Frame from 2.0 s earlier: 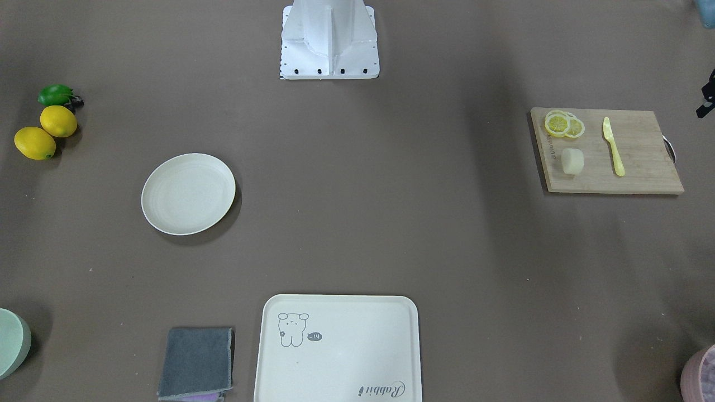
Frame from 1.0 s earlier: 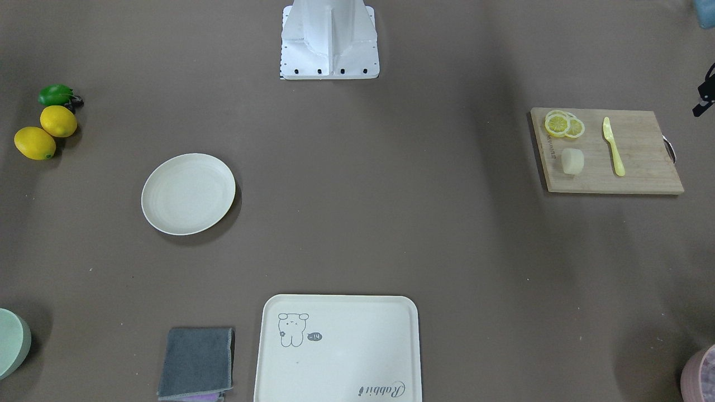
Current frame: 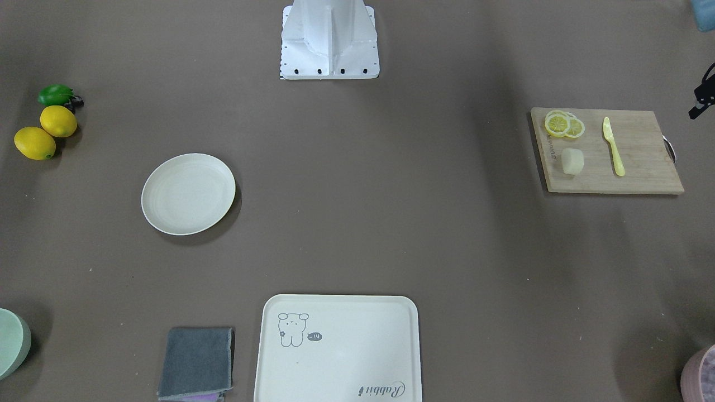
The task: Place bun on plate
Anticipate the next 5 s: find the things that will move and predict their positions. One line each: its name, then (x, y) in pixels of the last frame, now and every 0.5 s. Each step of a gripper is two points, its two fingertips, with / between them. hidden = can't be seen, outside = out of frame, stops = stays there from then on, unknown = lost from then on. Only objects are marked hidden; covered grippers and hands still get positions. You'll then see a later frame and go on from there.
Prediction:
round white plate: (189, 194) (189, 194) (189, 194) (189, 194) (189, 194) (189, 194) (193, 194) (206, 193) (249, 189) (275, 182) (302, 175)
robot's left gripper: outside/(694, 117) outside/(688, 115) outside/(681, 115) outside/(682, 118) outside/(683, 120) outside/(683, 120) outside/(683, 121) outside/(686, 124) (685, 150)/(644, 146) (625, 160)/(588, 157) (592, 163)/(557, 160)
robot's right gripper: outside outside outside (39, 149)/outside (106, 177)/(71, 185) (152, 194)/(121, 201) (159, 200)/(144, 203) (162, 199)/(159, 200) (210, 190)/(209, 190) (261, 174)/(259, 174) (278, 167)/(277, 168)

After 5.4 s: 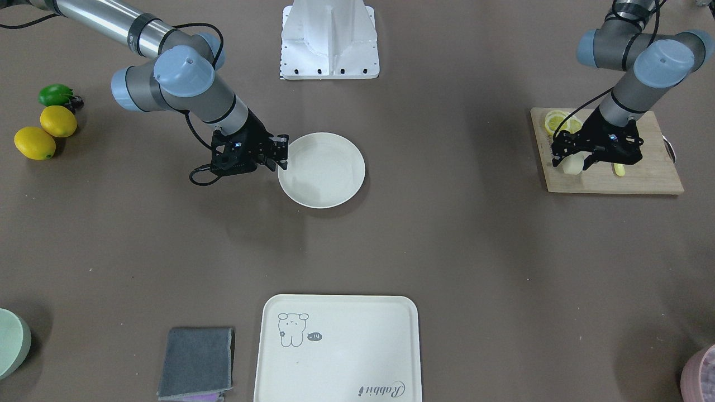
small pale bun: (572, 161) (569, 156) (545, 155) (470, 159) (391, 154) (338, 156) (323, 161) stops
robot's left gripper: (585, 167)/(554, 163) (573, 165)/(563, 164) (552, 159)/(546, 159) (467, 163)/(464, 163) (382, 152)/(378, 152) (336, 157)/(332, 157) (324, 163)/(320, 163) (323, 163)/(319, 163) (333, 162)/(309, 162) stops
robot's right gripper: (284, 167)/(278, 168) (298, 161)/(266, 165) (265, 176)/(230, 179) (167, 200)/(128, 205) (59, 194)/(17, 202) (3, 178)/outside outside outside stops

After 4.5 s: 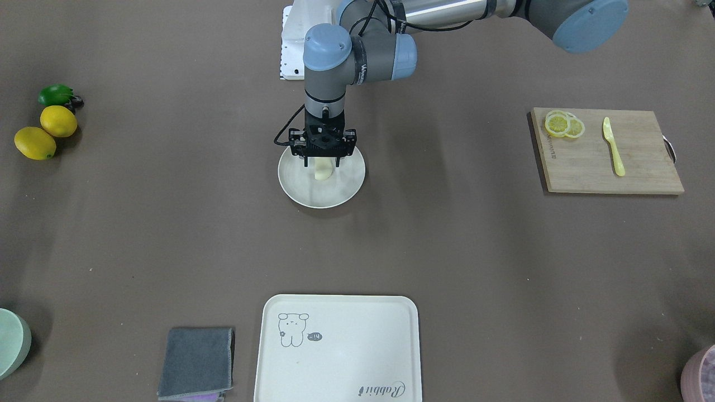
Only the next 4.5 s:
robot's left gripper: (337, 164)/(308, 164) (336, 164)/(306, 163) (390, 156)/(357, 154) (538, 164)/(501, 159) (692, 151)/(640, 141) outside/(703, 120) outside/(696, 115) stops

